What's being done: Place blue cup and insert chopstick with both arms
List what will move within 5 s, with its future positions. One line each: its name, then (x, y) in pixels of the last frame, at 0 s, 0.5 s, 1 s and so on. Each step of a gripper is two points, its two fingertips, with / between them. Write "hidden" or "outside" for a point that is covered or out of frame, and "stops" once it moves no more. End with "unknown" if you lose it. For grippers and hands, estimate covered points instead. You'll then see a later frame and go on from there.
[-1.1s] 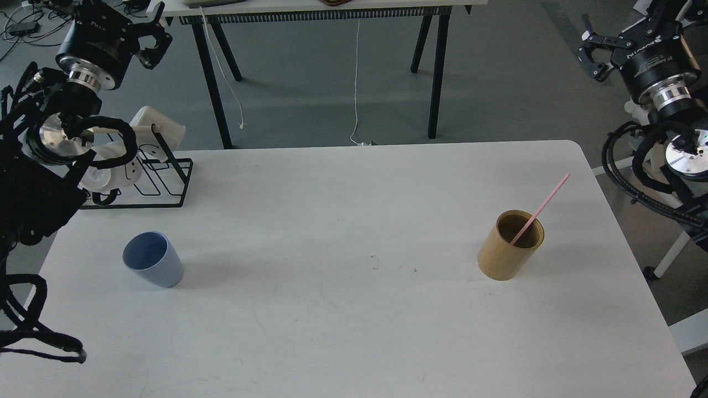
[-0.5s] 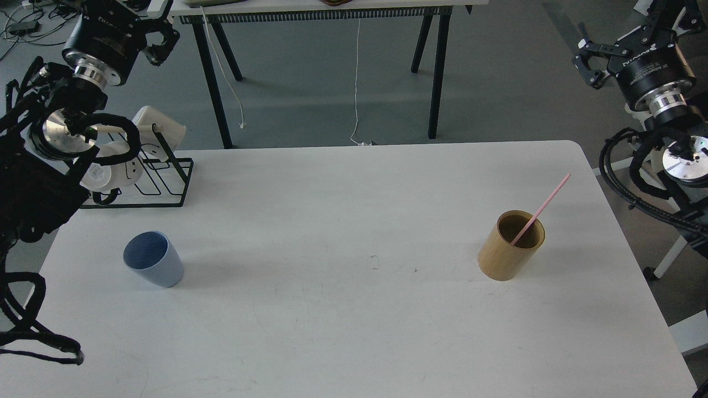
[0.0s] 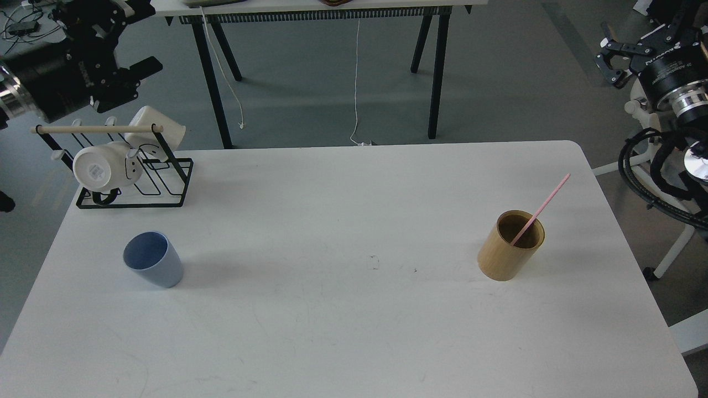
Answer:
blue cup: (154, 260) (154, 260) (154, 260) (154, 260) (155, 257) (167, 238) (270, 236) (397, 258) (406, 269) stops
robot's left gripper: (157, 32)/(157, 77) (152, 177)/(120, 184) (137, 234)/(105, 226) (131, 240)/(115, 236) (132, 242)/(125, 240) (143, 218)/(142, 217) (277, 207)/(276, 206) (393, 231)/(392, 229) (398, 242)/(395, 235) (421, 194)/(389, 169) (371, 28)/(358, 64)
robot's right gripper: outside/(610, 21) outside/(611, 20) outside/(612, 20) outside/(614, 15) outside/(612, 16) outside/(630, 7) outside outside outside outside outside/(665, 53)

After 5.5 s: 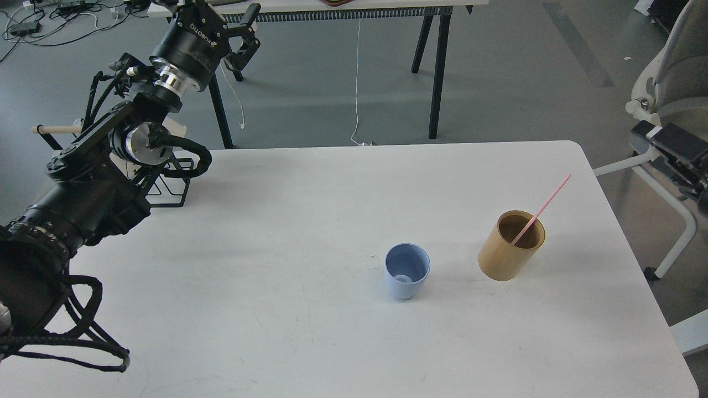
pink chopstick: (531, 220) (531, 220) (525, 217) (537, 197) (549, 163) (465, 146) (419, 202) (414, 227) (405, 238) stops
robot's left gripper: outside/(257, 11) outside/(220, 28) outside/(219, 30) outside/(217, 24) outside/(210, 23) outside/(204, 22) outside/(202, 26) outside/(200, 26) outside/(200, 29) outside/(187, 27) outside/(191, 27)
robot's right gripper: (635, 142)/(656, 170) (551, 203)/(575, 210) (519, 203)/(521, 203) (529, 196)/(529, 196) (576, 121)/(577, 121) (451, 146)/(451, 146) (418, 197)/(418, 197) (413, 218)/(420, 216) (407, 226)/(433, 219) (460, 67)/(479, 86) outside

